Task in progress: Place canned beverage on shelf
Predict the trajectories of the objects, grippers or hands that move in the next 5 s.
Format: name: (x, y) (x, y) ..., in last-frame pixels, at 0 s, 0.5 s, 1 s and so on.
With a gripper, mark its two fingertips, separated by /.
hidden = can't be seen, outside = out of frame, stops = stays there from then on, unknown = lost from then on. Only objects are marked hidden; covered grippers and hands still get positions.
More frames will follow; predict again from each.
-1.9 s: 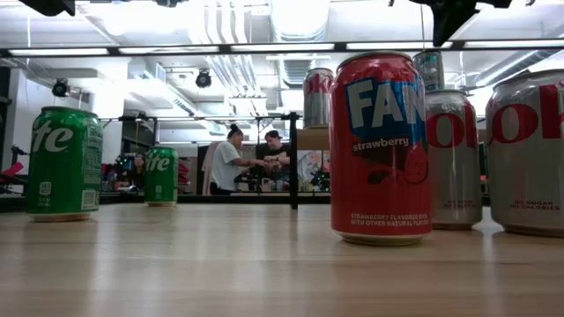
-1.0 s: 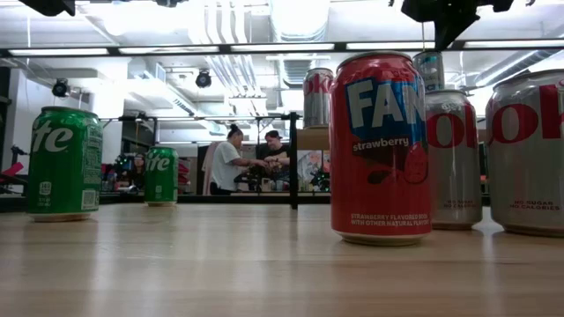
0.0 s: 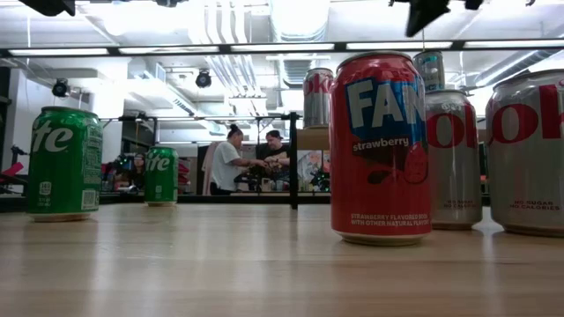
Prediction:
robot's right gripper: (407, 37)/(407, 37) (396, 54)/(396, 54) (406, 58)/(406, 58) (411, 61)/(411, 61) (420, 62)/(420, 62) (415, 56)/(415, 56) (416, 51)/(416, 51) (418, 55)/(418, 54) stops

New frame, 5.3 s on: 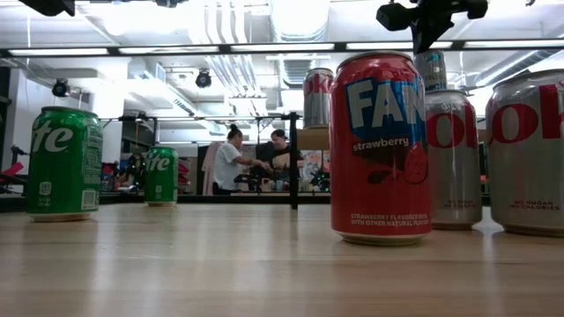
robot's right gripper: (417, 56)/(417, 56) (417, 55)/(417, 55) (418, 50)/(418, 50) (410, 44)/(411, 44) (404, 9)/(404, 9) outside outside outside outside (410, 42)/(410, 43) (408, 31)/(400, 41)

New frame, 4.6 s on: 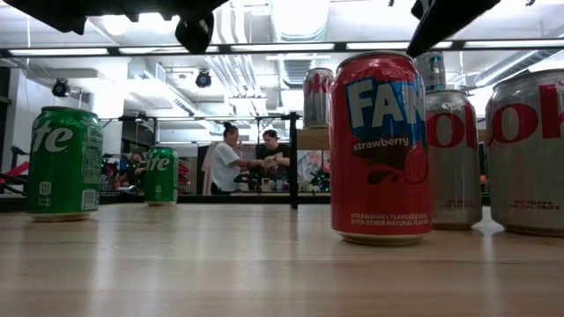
silver Diet Coke can: (449, 159) (449, 159) (449, 159) (435, 145) (412, 120) (389, 95) (307, 71) (287, 78) (280, 86) (275, 77) (268, 46)
robot's left gripper: outside outside outside outside outside (254, 5)/outside (268, 56)/(275, 43) (272, 85)/(287, 88) (275, 90)/(289, 94) (269, 78)/(282, 79) (240, 0)/outside
robot's right gripper: (410, 55)/(410, 55) (412, 31)/(404, 47) (457, 58)/(432, 78) (457, 118)/(431, 120) (426, 140)/(411, 137) (378, 80)/(376, 82) (305, 45)/(312, 50) (288, 60)/(298, 62) (278, 58)/(290, 61) (282, 27)/(296, 37) outside

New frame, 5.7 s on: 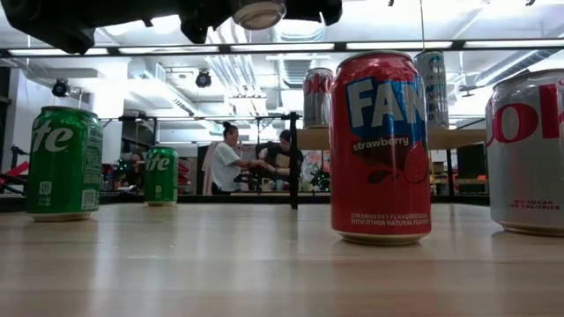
silver Diet Coke can: (258, 2) (264, 8) (269, 14) (267, 20) (266, 17) (274, 18) (292, 49) (301, 67) (303, 80) (305, 87) (307, 92)
robot's left gripper: outside outside outside outside outside outside (293, 24)/(301, 17) (302, 55)/(311, 49) (303, 65)/(312, 57) (305, 66)/(315, 58) (310, 77)/(320, 69)
robot's right gripper: outside/(263, 12) outside/(258, 16) (260, 26)/(275, 34) (260, 27)/(274, 35) (268, 12)/(286, 25) outside outside/(340, 0) outside/(340, 7) outside/(341, 8) (330, 1)/(342, 15) (332, 9)/(344, 21)

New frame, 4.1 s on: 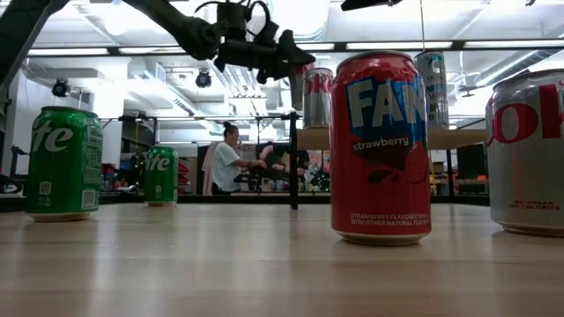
silver Diet Coke can: (303, 83) (306, 88) (308, 93) (308, 98) (308, 100) stops
robot's left gripper: (303, 66)/(313, 58) (306, 68)/(315, 60) (310, 77)/(320, 69) (310, 82)/(320, 74) (310, 81)/(320, 74) (313, 91)/(323, 84) stops
robot's right gripper: outside/(341, 8) (331, 4)/(342, 17) (332, 9)/(344, 21) stops

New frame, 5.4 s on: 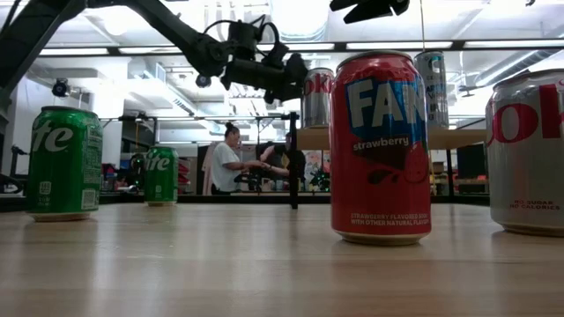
robot's left gripper: (310, 92)/(322, 82) (292, 71)/(303, 64) (295, 72)/(295, 71) (303, 70)/(303, 70) (304, 72)/(304, 72) (308, 64)/(308, 64) (312, 69)/(312, 69) (313, 76)/(313, 76) (314, 82)/(314, 82) (312, 84)/(312, 84) (313, 77)/(313, 77)

